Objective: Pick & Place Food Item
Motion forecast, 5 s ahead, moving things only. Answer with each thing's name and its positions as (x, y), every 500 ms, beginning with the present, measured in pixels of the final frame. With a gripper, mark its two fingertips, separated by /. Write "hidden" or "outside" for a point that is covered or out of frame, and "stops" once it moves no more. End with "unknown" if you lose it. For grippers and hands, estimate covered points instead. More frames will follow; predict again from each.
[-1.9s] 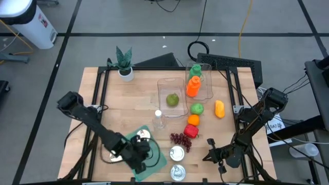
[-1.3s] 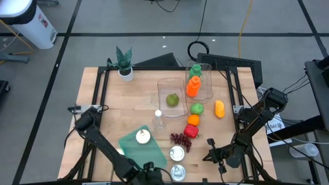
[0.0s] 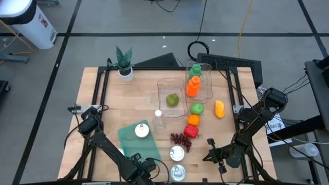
green plastic tray: (140, 145) (140, 145) (137, 139) (135, 132) (134, 130) (135, 131) (135, 133) stops
pale-lidded pull-tab can: (142, 131) (142, 131) (140, 126) (139, 119) (138, 116) (138, 118) (139, 120) stops
robot's left gripper: (146, 170)/(147, 172) (151, 171)/(152, 173) (146, 158)/(147, 160) (140, 149)/(141, 150) (136, 143)/(137, 145) (148, 163)/(148, 165) (148, 178)/(146, 180) (125, 140)/(125, 142) (128, 132)/(127, 134) (128, 130)/(128, 132) (128, 117)/(128, 119)
robot's right gripper: (203, 161)/(203, 161) (202, 161)/(202, 161) (203, 161)/(203, 161) (203, 162)/(203, 162) (203, 163)/(203, 163) (203, 163)/(203, 163) (203, 163)/(203, 163) (201, 162)/(201, 162) (195, 139)/(194, 138) (180, 123)/(179, 109) (164, 121)/(164, 105)

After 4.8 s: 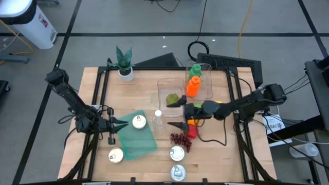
clear bottle with white cap: (159, 121) (159, 121) (159, 121) (159, 121) (159, 121) (163, 118) (182, 106) (201, 93) (209, 81) (208, 77) (205, 79)
robot's left gripper: (128, 123)/(128, 125) (132, 114)/(132, 116) (135, 115)/(135, 116) (135, 117)/(136, 119) stops
robot's right gripper: (167, 121)/(167, 106) (163, 116)/(164, 101) (161, 116)/(160, 100) (154, 118)/(153, 102) (152, 119)/(151, 104) (152, 116)/(152, 107) (155, 115)/(155, 110) (189, 94)/(188, 89) (213, 64)/(216, 59) (208, 63)/(212, 59) (203, 66)/(207, 64)

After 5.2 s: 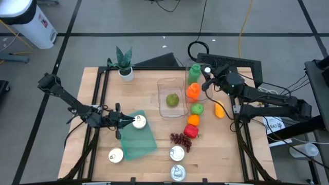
yellow mango: (220, 109) (220, 109) (220, 109) (220, 109) (220, 109) (220, 109) (220, 109) (219, 109) (218, 110) (209, 111) (197, 112)
robot's right gripper: (202, 69)/(205, 66) (202, 71)/(206, 69) (204, 71)/(212, 65) (206, 74)/(214, 65) (200, 120)/(201, 107) (215, 114)/(223, 107) (218, 110)/(230, 105) (213, 107)/(223, 104) (212, 113)/(221, 110) (211, 119)/(217, 116) (208, 126)/(213, 123)

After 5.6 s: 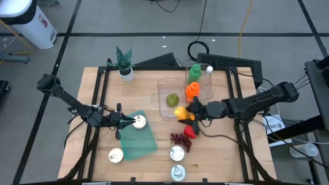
yellow mango: (183, 114) (171, 105) (169, 103) (169, 104) (171, 112) stops
robot's left gripper: (136, 120)/(136, 122) (136, 120)/(136, 122) (136, 120)/(136, 122) (136, 120)/(136, 122) (136, 120)/(136, 122) (136, 120)/(136, 122) (136, 117)/(136, 119) (138, 124)/(138, 125) (147, 135)/(147, 137) (148, 152)/(147, 154) (148, 150)/(147, 152)
robot's right gripper: (178, 120)/(179, 112) (166, 104)/(169, 98) (166, 107)/(168, 100) (168, 108)/(170, 101) (167, 110)/(170, 101) (177, 122)/(177, 114) (193, 139)/(193, 139) (191, 136)/(191, 136) (180, 144)/(180, 144) (184, 144)/(184, 144) (181, 147)/(181, 147)

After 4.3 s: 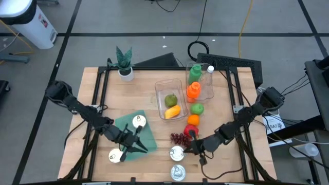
silver pull-tab can: (177, 153) (177, 153) (177, 153) (177, 153) (177, 153) (176, 151) (176, 146) (175, 146) (174, 147) (172, 144) (171, 145)
robot's left gripper: (148, 152)/(147, 153) (148, 150)/(148, 152) (148, 150)/(147, 152) (149, 149)/(148, 151) (149, 149)/(148, 151) (149, 149)/(148, 151) (154, 150)/(154, 152) (164, 154)/(164, 156) (166, 146)/(163, 158) (168, 144)/(164, 158) (173, 141)/(171, 152)
robot's right gripper: (183, 152)/(183, 152) (181, 144)/(181, 144) (181, 158)/(181, 158) (183, 161)/(181, 157) (182, 159)/(181, 156) (180, 155)/(179, 154) (176, 153)/(176, 153) (174, 152)/(174, 152) (173, 153)/(173, 153) (171, 150)/(171, 150) (169, 151)/(169, 151)

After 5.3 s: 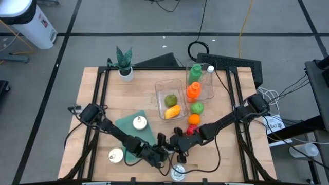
silver pull-tab can: (170, 145) (149, 135) (133, 125) (135, 121) (133, 125) (131, 127) (129, 127) (127, 127) stops
robot's left gripper: (173, 144)/(172, 151) (168, 146)/(168, 152) (137, 118)/(139, 123) (139, 115)/(140, 119) (140, 118)/(141, 127) (139, 119)/(141, 133) (136, 127)/(135, 136) (135, 127)/(135, 129) (131, 140)/(130, 142) (128, 145)/(127, 147) (128, 145)/(127, 147)
robot's right gripper: (168, 151)/(168, 151) (169, 151)/(169, 150) (176, 152)/(176, 152) (176, 146)/(176, 146) (175, 145)/(175, 145) (176, 147)/(176, 147) (175, 148)/(175, 147) (175, 147)/(175, 147) (175, 143)/(175, 143) (175, 143)/(175, 143) (181, 155)/(181, 155)

